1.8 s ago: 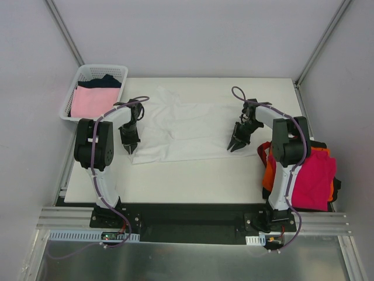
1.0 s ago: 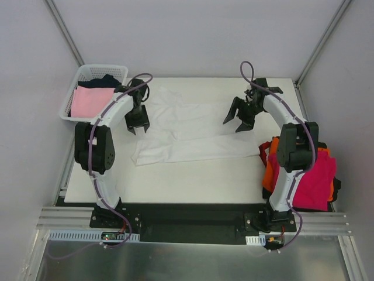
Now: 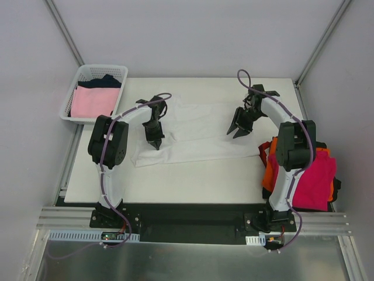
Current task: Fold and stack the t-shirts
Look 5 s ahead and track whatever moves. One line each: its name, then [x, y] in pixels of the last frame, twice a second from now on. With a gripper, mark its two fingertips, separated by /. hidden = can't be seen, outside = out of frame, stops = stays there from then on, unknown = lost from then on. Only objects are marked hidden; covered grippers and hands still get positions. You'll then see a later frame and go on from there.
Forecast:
white t-shirt: [191, 130] [185, 131] [180, 133] [176, 133] [176, 133] [176, 133] [176, 133] [176, 134] [177, 135] [178, 140] [181, 146]
robot's left gripper: [157, 149]/[157, 149] [148, 151]/[148, 151] [138, 147]/[139, 147] [140, 144]/[143, 143] [141, 106]/[160, 99] [157, 112]/[158, 112] [154, 122]/[155, 122] [148, 127]/[148, 126] [149, 128]/[149, 128] [150, 132]/[151, 132] [153, 140]/[153, 140]
robot's right gripper: [228, 134]/[233, 137] [228, 134]/[234, 138] [228, 135]/[234, 138] [227, 132]/[233, 136] [223, 120]/[233, 126] [221, 126]/[221, 126] [213, 128]/[213, 128] [212, 129]/[212, 129] [215, 133]/[215, 133] [217, 136]/[217, 136] [222, 141]/[222, 141]

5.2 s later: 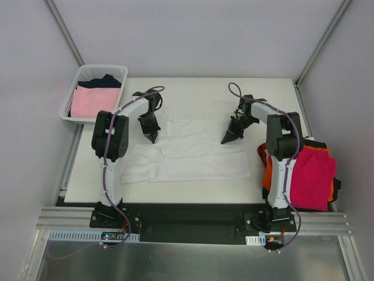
robot's left gripper: [153, 142]/[153, 142] [153, 146]/[153, 146] [145, 148]/[160, 144] [152, 116]/[170, 110] [144, 123]/[160, 117] [145, 119]/[162, 112] [151, 113]/[167, 106] [153, 99]/[168, 91] [147, 94]/[162, 86] [151, 104]/[164, 97] [154, 103]/[161, 99]
robot's right gripper: [222, 143]/[222, 143] [224, 146]/[224, 146] [224, 147]/[224, 147] [224, 132]/[224, 132] [223, 136]/[223, 136] [223, 139]/[223, 139] [222, 140]/[222, 140] [218, 149]/[218, 149] [219, 151]/[219, 151] stops

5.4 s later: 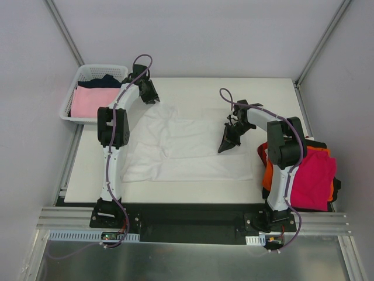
robot's left gripper: [156, 102]/[159, 100] [157, 101]/[158, 101] [157, 98]/[157, 98] [163, 97]/[163, 97] [166, 103]/[166, 103] [163, 102]/[163, 102] [160, 108]/[161, 108] [160, 108]/[161, 108] [160, 109]/[161, 109] [159, 109]/[160, 109] [157, 113]/[157, 113]
robot's right gripper: [219, 151]/[219, 151] [219, 151]/[219, 151] [219, 151]/[219, 151] [226, 142]/[226, 142] [243, 130]/[246, 133] [250, 126]/[253, 129] [250, 116]/[256, 125] [247, 116]/[250, 123] [245, 121]/[247, 124] [245, 124]/[245, 124] [242, 129]/[242, 129]

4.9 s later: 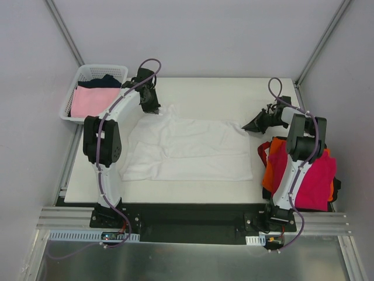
white t-shirt: [185, 149] [185, 150] [185, 154] [185, 157] [185, 159] [185, 160] stops
robot's left gripper: [158, 112]/[158, 112] [152, 116]/[152, 116] [145, 129]/[145, 129] [140, 132]/[141, 132] [137, 140]/[137, 140] [135, 147]/[136, 147] [134, 153]/[134, 153] [133, 157]/[133, 157] [123, 166]/[142, 158] [126, 167]/[144, 158] [150, 144]/[150, 144]
robot's right gripper: [243, 128]/[243, 128] [242, 131]/[242, 131] [242, 141]/[242, 141] [243, 148]/[243, 148] [244, 150]/[244, 150] [245, 155]/[245, 155] [246, 158]/[246, 158] [248, 160]/[248, 160] [245, 163]/[249, 168] [245, 159]/[249, 164] [227, 155]/[227, 155]

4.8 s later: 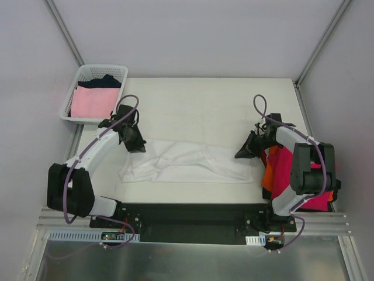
robot's left gripper: [145, 150]/[145, 150] [159, 143]/[159, 143] [161, 151]/[161, 150] [162, 165]/[162, 165] [161, 179]/[161, 179] [162, 170]/[163, 169] [172, 156]/[172, 156] [167, 158]/[168, 158] [163, 157]/[163, 157] [161, 158]/[161, 158] [159, 160]/[160, 160]
robot's right gripper: [235, 156]/[235, 156] [217, 157]/[218, 157] [214, 157]/[215, 157] [212, 158]/[213, 158] [214, 161]/[214, 161] [213, 158]/[213, 158] [231, 157]/[231, 157] [235, 170]/[236, 170] [237, 169]/[243, 169] [240, 179]/[247, 179] [241, 179]/[241, 179]

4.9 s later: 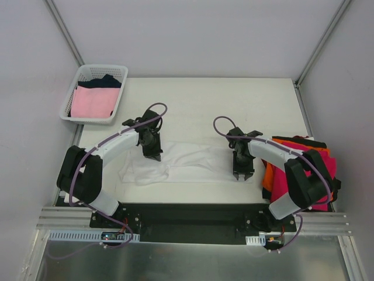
robot's left gripper: [160, 159]/[160, 159] [159, 159]/[159, 159] [160, 159]/[160, 159] [159, 158]/[159, 158] [149, 157]/[150, 156] [146, 156]/[151, 154] [128, 156]/[144, 151] [133, 143]/[146, 140] [136, 139]/[145, 137] [135, 142]/[140, 140] [135, 141]/[138, 141]
robot's right gripper: [239, 178]/[244, 179] [243, 172]/[243, 172] [253, 174]/[254, 174] [251, 177]/[257, 177] [237, 163]/[237, 163] [232, 158]/[232, 158] [233, 162]/[233, 162] stops

